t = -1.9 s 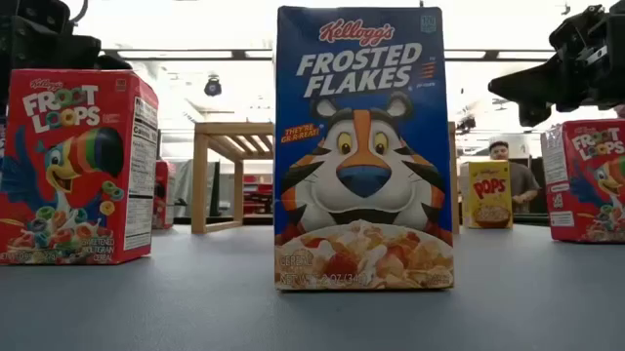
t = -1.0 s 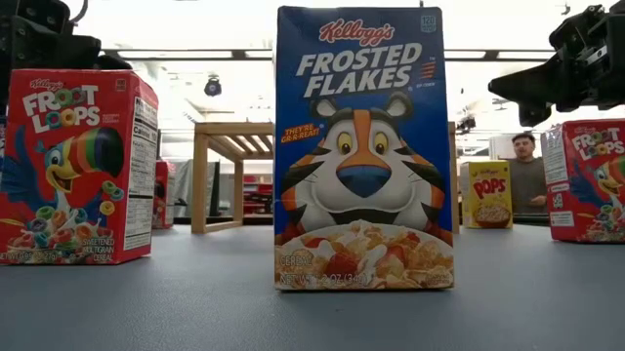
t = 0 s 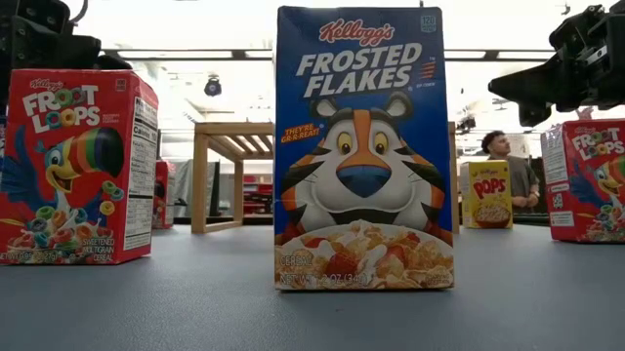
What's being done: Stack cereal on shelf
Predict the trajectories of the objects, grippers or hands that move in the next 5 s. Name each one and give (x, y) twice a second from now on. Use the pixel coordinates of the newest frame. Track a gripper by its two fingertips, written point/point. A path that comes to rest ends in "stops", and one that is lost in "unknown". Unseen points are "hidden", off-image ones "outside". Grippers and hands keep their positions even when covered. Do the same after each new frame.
robot's left gripper: (96, 49)/(96, 49) (96, 49)/(96, 49) (97, 49)/(96, 49) (96, 49)/(96, 49) (98, 50)/(98, 50) (111, 54)/(111, 54) outside outside outside outside (101, 51)/(101, 51)

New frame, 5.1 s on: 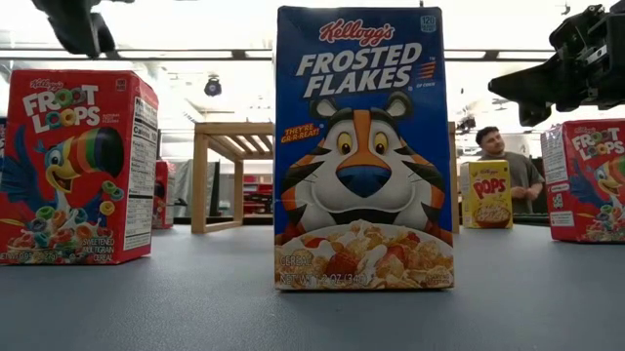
blue Frosted Flakes box: (23, 180) (23, 180) (23, 180) (23, 180) (23, 180) (23, 180) (22, 179) (21, 178) (21, 178) (21, 178) (54, 140)
robot's left gripper: (91, 59)/(91, 59) (62, 99)/(53, 86) (51, 119)/(7, 88) (54, 117)/(17, 93) (44, 150)/(1, 131) (42, 169)/outside (45, 152)/(19, 140) (54, 115)/(35, 101) (60, 132)/(42, 122) (51, 166)/(29, 159) (61, 143)/(44, 136)

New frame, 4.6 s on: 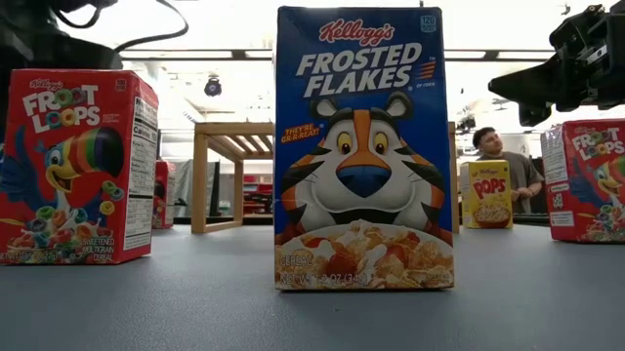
blue Frosted Flakes box: (21, 178) (62, 131) (103, 83) (156, 85) (210, 87) (252, 91) (250, 99) stops
robot's left gripper: (53, 166)/(30, 159) (60, 139)/(44, 132) (116, 63)/(107, 56) (190, 12)/(185, 12) (231, 51)/(228, 49) (259, 78)/(256, 75) (253, 89)/(248, 83) (247, 79)/(242, 72) (218, 48)/(212, 34) (221, 66)/(221, 60) (219, 99)/(221, 95)

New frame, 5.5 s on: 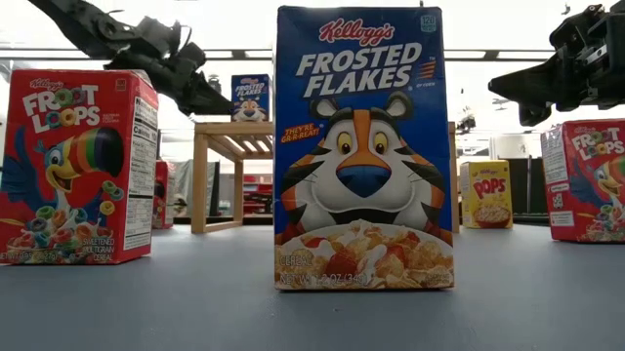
blue Frosted Flakes box: (250, 99) (252, 99) (251, 94) (250, 91) (251, 95) (259, 108) stops
robot's left gripper: (231, 111)/(232, 105) (244, 121)/(242, 114) (245, 116)/(244, 112) (240, 113)/(240, 109) (245, 109)/(246, 105) (253, 129)/(254, 124) (248, 130)/(250, 126) (247, 133)/(249, 127) (237, 123)/(238, 115) (220, 104)/(221, 95) (232, 123)/(235, 116)

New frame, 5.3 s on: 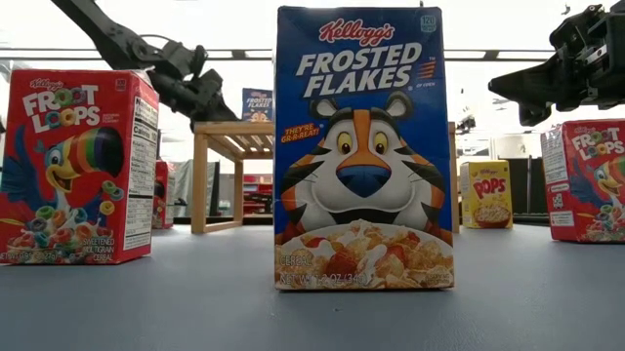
robot's left gripper: (241, 132)/(244, 125) (243, 136)/(247, 130) (242, 136)/(246, 130) (223, 140)/(226, 134) (194, 90)/(195, 82) (195, 34)/(189, 22) (209, 17)/(201, 2) (223, 12)/outside outside outside outside
robot's right gripper: (490, 98)/(489, 99) (490, 98)/(489, 99) (490, 98)/(489, 99) (490, 98)/(489, 99) (490, 98)/(489, 99) (490, 98)/(489, 99) (490, 97)/(489, 98) (488, 85)/(487, 86) (508, 27)/(507, 29) (492, 4)/(490, 7) outside

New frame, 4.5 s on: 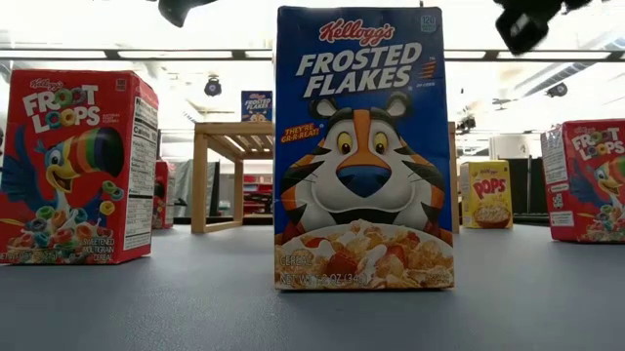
robot's left gripper: outside outside (232, 11)/outside (233, 12)/outside outside (170, 6)/outside (153, 37)/(140, 20) (156, 50)/(141, 34) stops
robot's right gripper: (492, 4)/(490, 7) outside outside outside outside outside outside outside outside outside outside

